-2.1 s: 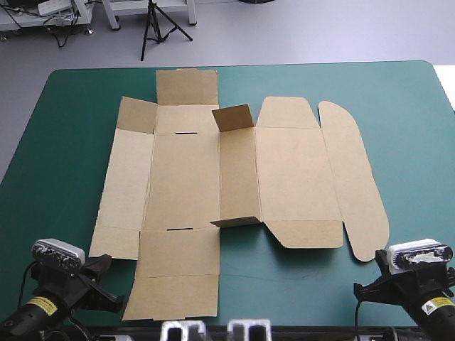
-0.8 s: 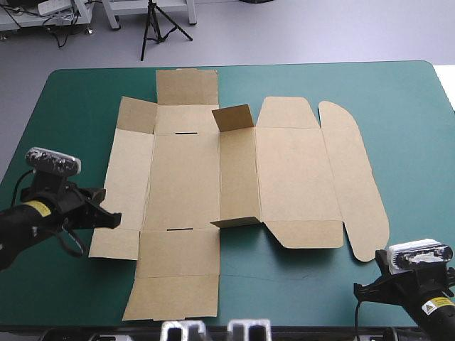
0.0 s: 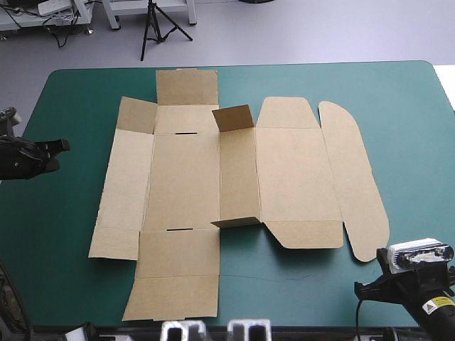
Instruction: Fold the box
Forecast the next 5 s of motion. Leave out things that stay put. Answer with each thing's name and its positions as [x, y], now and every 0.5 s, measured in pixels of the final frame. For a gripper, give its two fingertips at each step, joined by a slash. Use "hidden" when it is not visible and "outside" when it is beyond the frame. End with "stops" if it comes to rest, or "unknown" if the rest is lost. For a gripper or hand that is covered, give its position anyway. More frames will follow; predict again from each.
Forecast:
brown cardboard box: [232, 186] [232, 186] [232, 186] [236, 185] [240, 183] [236, 183] [253, 179] [263, 197] [264, 210] stops
left gripper: [58, 164]/[56, 168] [97, 176]/[71, 184] [115, 206]/[89, 217] [130, 206]/[115, 212] [143, 204]/[138, 206] [134, 178]/[130, 179] [152, 143]/[148, 139] [185, 131]/[182, 125] [205, 129]/[204, 122] [209, 130]/[208, 122] [212, 132]/[212, 122]
right gripper: [378, 251]/[383, 251] [378, 251]/[383, 251] [378, 251]/[383, 251] [378, 251]/[383, 251] [378, 251]/[383, 251] [378, 251]/[383, 251] [378, 251]/[382, 251] [378, 251]/[382, 251] [376, 220]/[382, 220] [374, 150]/[382, 153] [371, 83]/[381, 87]

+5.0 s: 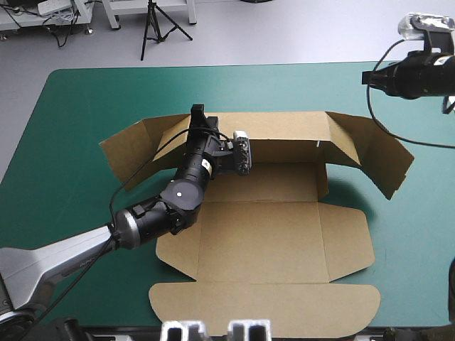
left gripper: [212, 132]/[212, 122] [212, 132]/[212, 122] [212, 132]/[212, 122] [213, 132]/[213, 122] [221, 136]/[221, 126] [225, 137]/[225, 127] [225, 137]/[225, 127] [223, 136]/[223, 126] [221, 135]/[221, 125] [223, 136]/[223, 125] [223, 153]/[224, 123]
right gripper: [372, 82]/[381, 87] [357, 105]/[370, 109] [354, 127]/[367, 134] [352, 150]/[363, 155] [341, 173]/[352, 177] [337, 189]/[344, 195] [331, 188]/[338, 206] [322, 180]/[334, 200] [314, 162]/[328, 185] [322, 148]/[327, 175] [322, 148]/[327, 175]

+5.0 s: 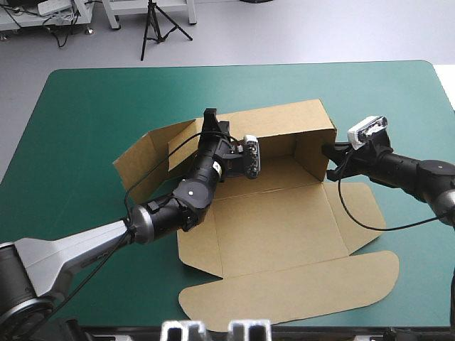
brown cardboard box: [262, 207] [266, 210] [271, 213] [272, 214] [267, 213] [267, 217] [269, 221] [269, 216] [264, 211] stops
left gripper: [223, 153]/[224, 123] [242, 166]/[247, 134] [266, 173]/[274, 150] [280, 194]/[290, 177] [196, 128]/[192, 96] [120, 124]/[115, 97] [66, 136]/[64, 118] [76, 144]/[76, 125] [78, 149]/[79, 133] [74, 157]/[77, 146] [81, 160]/[83, 146]
right gripper: [322, 148]/[327, 175] [324, 148]/[328, 174] [325, 148]/[329, 173] [326, 148]/[329, 173] [320, 146]/[323, 159] [319, 143]/[324, 149] [319, 138]/[325, 141] [315, 131]/[322, 133] [313, 131]/[322, 133] [315, 111]/[331, 117] [314, 124]/[330, 128]

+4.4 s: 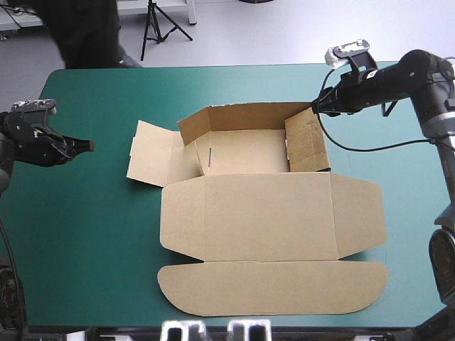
brown cardboard box: [264, 211] [264, 211] [264, 211] [264, 215] [259, 209] [245, 187] [228, 160] [233, 154] [237, 153] [242, 153] [246, 152]
left gripper: [73, 156]/[75, 146] [79, 159]/[82, 146] [86, 162]/[89, 146] [86, 160]/[87, 146] [67, 145]/[67, 134] [80, 127]/[82, 115] [75, 110]/[75, 105] [93, 101]/[93, 96] [110, 100]/[110, 96] [127, 100]/[126, 95] [144, 100]/[143, 95]
right gripper: [316, 108]/[331, 114] [314, 121]/[330, 125] [312, 135]/[329, 137] [305, 138]/[312, 138] [305, 130]/[312, 130] [317, 109]/[325, 111] [319, 87]/[328, 88] [318, 80]/[326, 81] [316, 79]/[325, 81] [314, 79]/[323, 81] [312, 79]/[321, 80]

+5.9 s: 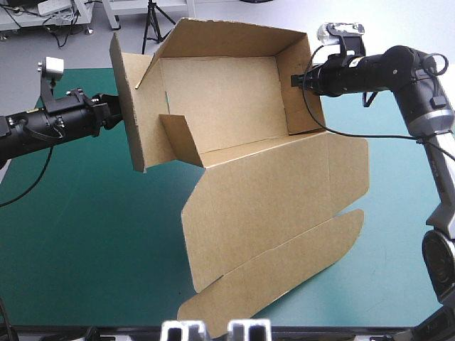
brown cardboard box: [249, 157] [254, 160] [256, 170] [255, 165] [254, 160] [250, 156] [246, 153] [253, 158] [255, 158] [252, 158] [244, 161]
left gripper: [146, 105]/[145, 100] [148, 107]/[147, 102] [149, 107]/[148, 102] [128, 103]/[127, 97] [107, 99]/[106, 93] [112, 97]/[111, 91] [133, 97]/[132, 91] [150, 100]/[150, 94] [163, 102]/[162, 96] [163, 103]/[163, 97] [162, 109]/[162, 102]
right gripper: [304, 85]/[313, 87] [306, 89]/[314, 90] [306, 90]/[314, 92] [315, 88]/[324, 89] [325, 85]/[333, 86] [326, 82]/[335, 84] [322, 80]/[331, 81] [316, 82]/[324, 84] [316, 82]/[324, 84] [310, 83]/[319, 85] [298, 87]/[306, 88]

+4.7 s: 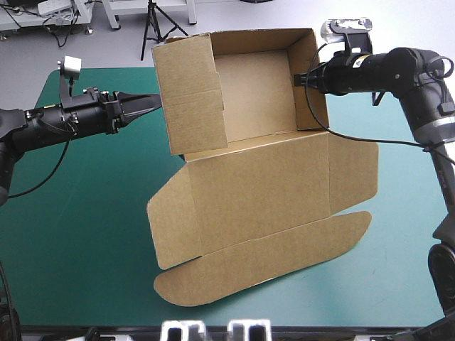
brown cardboard box: [252, 158] [240, 163] [221, 175] [202, 181] [210, 198] [225, 212] [228, 221] stops
left gripper: [164, 103]/[163, 97] [161, 112]/[161, 106] [150, 125]/[150, 118] [133, 125]/[132, 118] [139, 140]/[135, 139] [157, 150]/[150, 150] [169, 155]/[162, 155] [170, 153]/[164, 154] [171, 147]/[164, 148] [159, 126]/[150, 129] [147, 105]/[135, 110]
right gripper: [308, 84]/[316, 85] [291, 89]/[300, 90] [269, 101]/[278, 102] [251, 111]/[260, 113] [260, 124]/[268, 125] [274, 134]/[282, 135] [278, 145]/[285, 145] [279, 147]/[286, 147] [278, 147]/[285, 147] [276, 137]/[287, 137] [275, 126]/[289, 126]

